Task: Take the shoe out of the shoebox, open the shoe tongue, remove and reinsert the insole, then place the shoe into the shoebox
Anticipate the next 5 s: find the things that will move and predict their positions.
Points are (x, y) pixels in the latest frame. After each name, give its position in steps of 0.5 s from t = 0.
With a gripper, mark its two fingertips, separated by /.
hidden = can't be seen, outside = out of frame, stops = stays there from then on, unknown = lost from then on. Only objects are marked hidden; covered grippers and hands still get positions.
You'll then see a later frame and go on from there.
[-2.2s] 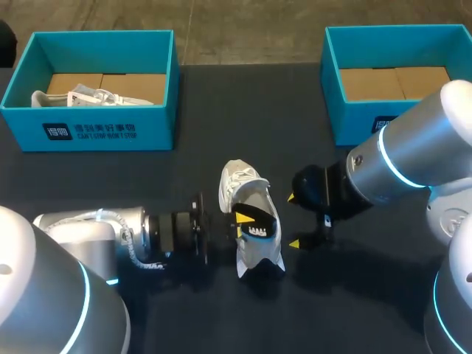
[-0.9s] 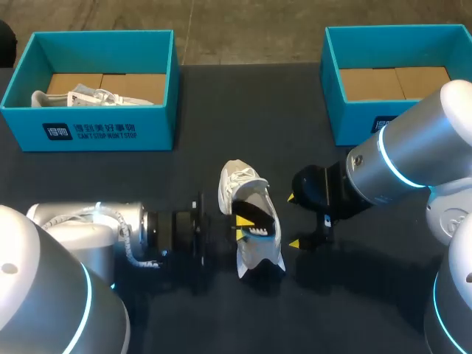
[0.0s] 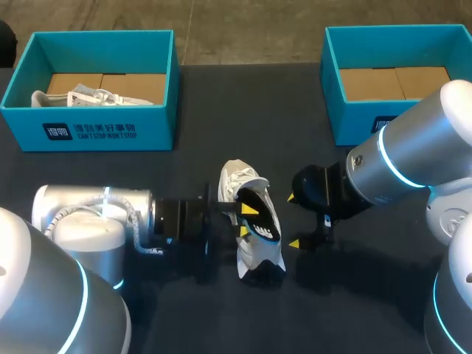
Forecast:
robot's left gripper: (256, 216)/(256, 224) (260, 221)/(259, 231) (260, 225)/(259, 227) (263, 214)/(262, 226) (262, 225)/(262, 228) (261, 222)/(261, 224) (265, 212)/(264, 225) (259, 226)/(259, 229) (263, 222)/(262, 226) (260, 204)/(256, 229) (257, 203)/(253, 226)

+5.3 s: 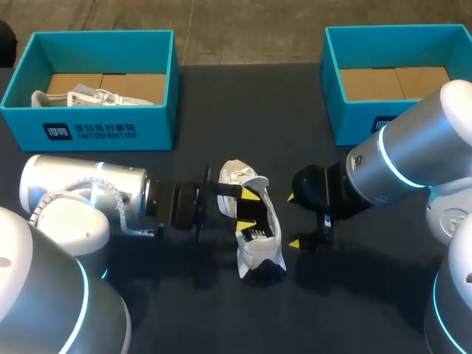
robot's left gripper: (258, 200)/(255, 221) (249, 208)/(248, 209) (235, 212)/(235, 213) (235, 208)/(234, 208) (236, 198)/(235, 199) (236, 197)/(236, 198) (228, 193)/(227, 193) (232, 197)/(231, 197) (245, 206)/(244, 206) (249, 221)/(248, 222) (255, 231)/(254, 231)
robot's right gripper: (294, 244)/(293, 205) (294, 244)/(293, 205) (303, 235)/(302, 196) (330, 221)/(327, 183) (349, 202)/(346, 163) (368, 186)/(365, 147) (375, 178)/(372, 138) stops

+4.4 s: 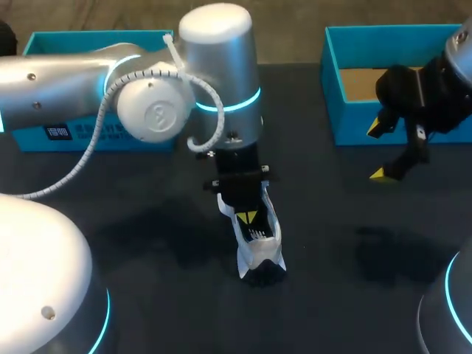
robot's left gripper: (248, 218)/(247, 219) (254, 228)/(253, 228) (259, 237)/(258, 237) (264, 239)/(263, 239) (264, 247)/(264, 248) (260, 234)/(260, 235) (259, 240)/(258, 240) (256, 227)/(255, 227) (255, 227)/(254, 227) (254, 223)/(253, 223) (253, 210)/(252, 210)

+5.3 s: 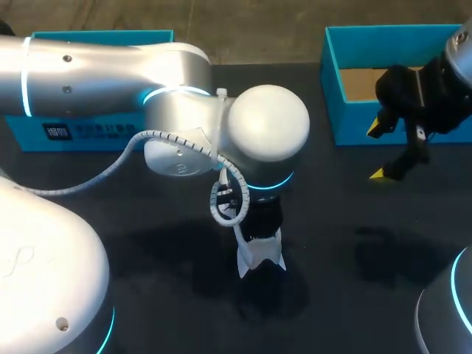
robot's left gripper: (251, 207)/(247, 208) (265, 208)/(232, 216) (270, 198)/(232, 207) (265, 182)/(230, 190) (255, 186)/(243, 188) (253, 202)/(242, 204) (257, 196)/(241, 200) (258, 201)/(243, 208) (261, 188)/(234, 211) (265, 184)/(242, 217) (249, 188)/(244, 227)

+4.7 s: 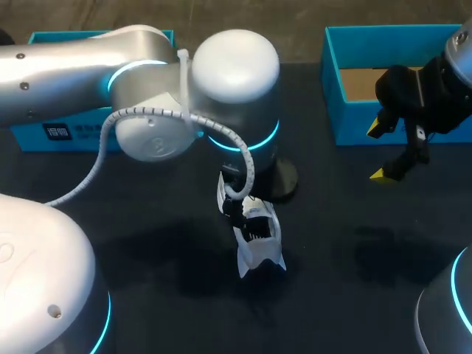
white sneaker: (251, 222) (251, 222) (251, 222) (251, 222) (251, 222) (251, 219) (249, 210) (245, 190) (242, 170) (242, 153) (242, 145)
robot's left gripper: (258, 185)/(242, 222) (250, 196)/(252, 237) (266, 224)/(271, 266) (259, 234)/(266, 274) (259, 244)/(264, 281) (265, 256)/(267, 275) (261, 260)/(262, 267) (259, 248)/(260, 254) (254, 217)/(254, 224) (248, 193)/(249, 199) (246, 186)/(246, 192)

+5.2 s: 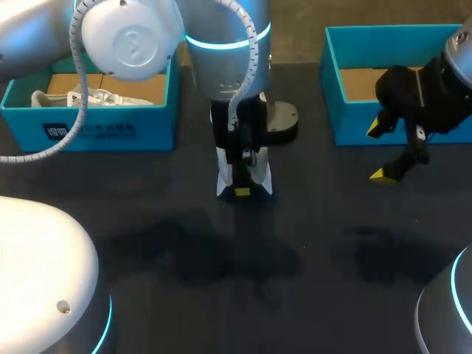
white sneaker: (242, 142) (205, 119) (167, 95) (130, 72) (98, 55) (70, 42) (59, 38) (55, 34) (51, 27) (54, 23) (57, 20)
black insole: hidden hidden hidden (127, 67) (95, 50) (68, 31) (57, 24) (53, 20) (46, 14) hidden hidden
robot's left gripper: (245, 186)/(245, 193) (209, 165)/(207, 171) (164, 133)/(162, 138) (118, 108)/(116, 113) (87, 91)/(86, 95) (64, 66)/(63, 70) (57, 58)/(57, 61) (55, 58)/(54, 60) (38, 45)/(37, 48) (25, 38)/(21, 41) (24, 36)/(19, 38)

